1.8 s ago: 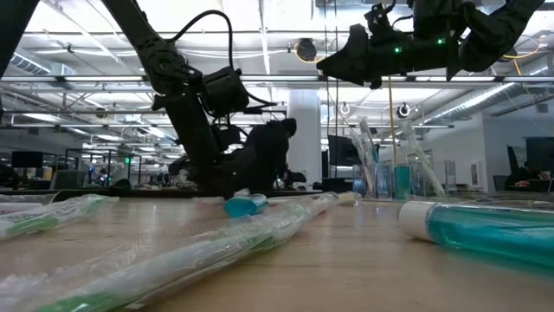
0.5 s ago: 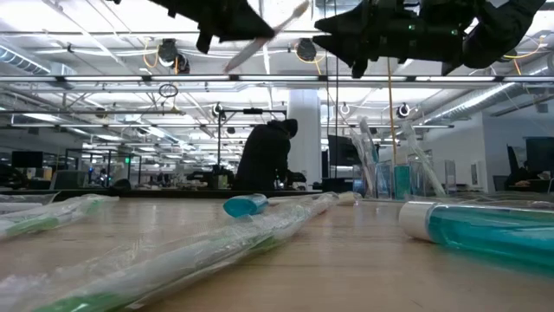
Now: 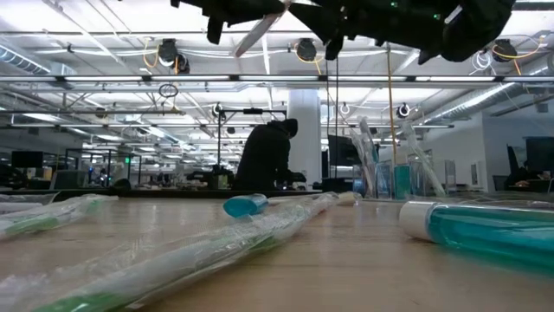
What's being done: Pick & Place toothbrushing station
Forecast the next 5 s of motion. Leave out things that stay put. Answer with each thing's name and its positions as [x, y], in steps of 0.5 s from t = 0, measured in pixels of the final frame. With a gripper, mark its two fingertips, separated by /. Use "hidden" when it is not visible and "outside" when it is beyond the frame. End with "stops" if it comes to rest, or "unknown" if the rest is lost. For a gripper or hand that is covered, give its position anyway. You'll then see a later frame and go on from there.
wrapped pink toothbrush: [270, 17] [266, 21] [265, 25] [300, 59] [349, 60] [398, 62] [416, 62] [402, 61] [382, 59] [432, 95] [432, 121]
robot's left gripper: [283, 9]/[283, 9] [279, 13]/[279, 12] [276, 18]/[279, 14] [272, 29]/[278, 20] [268, 45]/[274, 37] [263, 60]/[269, 53] [262, 63]/[268, 57] [262, 63]/[268, 57] [264, 58]/[271, 51] stops
robot's right gripper: outside/[289, 8] outside outside/[282, 1] [303, 38]/[304, 39] [380, 61]/[381, 61] [406, 52]/[408, 53] [419, 48]/[420, 48] [407, 45]/[409, 46] [378, 36]/[378, 36] [426, 80]/[427, 80] [423, 102]/[424, 102]

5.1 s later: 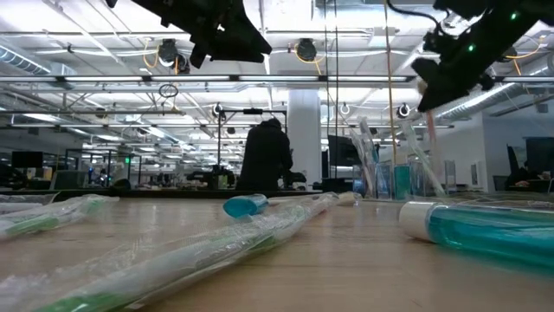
wrapped pink toothbrush: [432, 130] [432, 138] [432, 146] [432, 151] stops
blue mouthwash bottle: [246, 205] [246, 205] [246, 205] [247, 205] [251, 205] [250, 205] [244, 205] [238, 205] [246, 187] [276, 144] [306, 101]
robot's left gripper: [264, 58]/[271, 50] [264, 58]/[271, 50] [264, 59]/[271, 51] [250, 84]/[258, 76] [258, 164]/[270, 155] [254, 203]/[265, 196] [249, 208]/[256, 204] [234, 216]/[230, 220] [267, 189]/[271, 191] [321, 104]/[330, 97] [321, 87]/[331, 80]
robot's right gripper: [422, 109]/[423, 109] [423, 124]/[430, 123] [404, 90]/[415, 89] [356, 58]/[357, 63] [342, 64]/[343, 71] [342, 65]/[343, 71] [342, 66]/[343, 73] [342, 66]/[343, 73] [341, 65]/[342, 73] [330, 64]/[326, 75] [335, 51]/[326, 67]

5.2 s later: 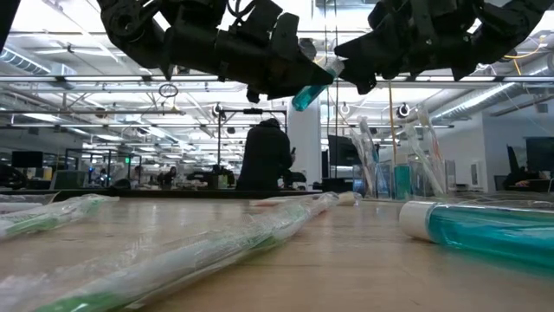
blue mouthwash bottle: [318, 84] [317, 81] [317, 79] [317, 76] [330, 112] [365, 120] [369, 115] [372, 119] [380, 128] [390, 140] [394, 160]
robot's left gripper: [321, 83]/[331, 76] [320, 74]/[331, 67] [320, 73]/[330, 66] [319, 75]/[330, 68] [309, 100]/[325, 95] [298, 121]/[315, 118] [298, 125]/[314, 121] [302, 130]/[317, 123] stops
robot's right gripper: [335, 51]/[326, 68] [333, 49]/[326, 62] [331, 50]/[327, 59] [330, 55]/[327, 62] [334, 83]/[332, 89] [366, 101]/[370, 102] [369, 94]/[373, 95] [370, 125]/[375, 124] [381, 131]/[386, 131] [388, 123]/[394, 124] [391, 145]/[397, 145]

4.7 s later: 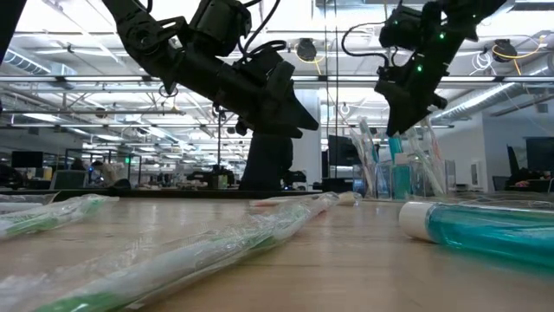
blue mouthwash bottle: [395, 148] [393, 168] [394, 179] stops
robot's left gripper: [302, 132]/[316, 124] [302, 133]/[317, 124] [301, 134]/[316, 125] [301, 133]/[316, 125] [301, 135]/[315, 127] [296, 143]/[311, 137] [283, 159]/[298, 155] [314, 140]/[329, 140] [275, 184]/[289, 188] [265, 204]/[277, 208] [270, 199]/[271, 199]
robot's right gripper: [392, 134]/[397, 134] [391, 151]/[397, 151] [374, 135]/[384, 136] [361, 100]/[365, 106] [372, 134]/[369, 140] [423, 150]/[413, 158] [419, 153]/[411, 160] [424, 154]/[416, 160] [424, 153]/[415, 160] [422, 152]/[414, 159] [382, 138]/[376, 141]

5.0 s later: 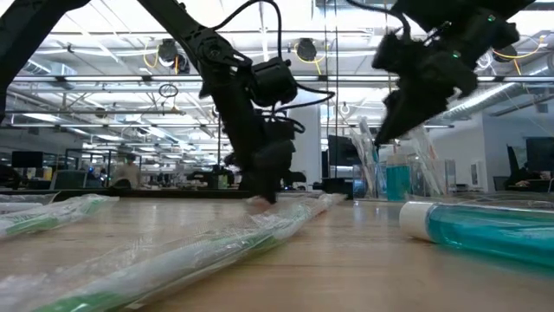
wrapped pink toothbrush: [297, 199] [299, 92] [292, 62] [287, 42] [284, 41] [283, 45] [293, 54] [316, 67] [338, 81] [360, 99] [375, 122]
robot's left gripper: [270, 199]/[271, 199] [275, 98]/[275, 98] [271, 60]/[271, 60] [265, 53]/[266, 53] [263, 55]/[266, 55] [262, 59]/[265, 59] [268, 69]/[269, 69] [265, 79]/[272, 78] [250, 89]/[257, 88] [255, 89]/[260, 89] [257, 91]/[263, 91]
robot's right gripper: [382, 138]/[376, 141] [324, 75]/[326, 87] [296, 36]/[301, 48] [297, 26]/[301, 36] [298, 28]/[298, 29] [297, 32]/[298, 34] [297, 36]/[298, 38] [298, 47]/[299, 49] [336, 77]/[336, 77] [365, 96]/[366, 96] [375, 111]/[376, 111]

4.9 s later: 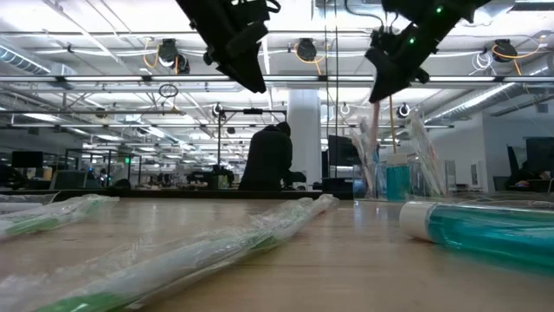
wrapped pink toothbrush: [377, 115] [370, 150] [369, 157] [369, 157] [369, 157] [369, 157] [369, 157] [369, 157] [369, 157] [369, 157] hidden
blue mouthwash bottle: [487, 231] [487, 231] [487, 231] [487, 231] [487, 231] [487, 231] [487, 231] [487, 231] [489, 231] [492, 231] [503, 231]
robot's left gripper: [258, 90]/[264, 90] [255, 93]/[262, 93] [255, 93]/[261, 94] [254, 94]/[261, 94] [254, 94]/[261, 94] [263, 94]/[269, 90] [345, 94]/[342, 87] [417, 116]/[408, 108] [427, 149]/[423, 145] [418, 221]/[413, 227] [437, 199]/[435, 207]
robot's right gripper: [374, 102]/[375, 102] [367, 137]/[369, 137] [365, 143]/[371, 142] [363, 100]/[369, 101] [372, 119]/[376, 122] [362, 113]/[361, 120] [359, 110]/[358, 117] [353, 101]/[353, 109] stops

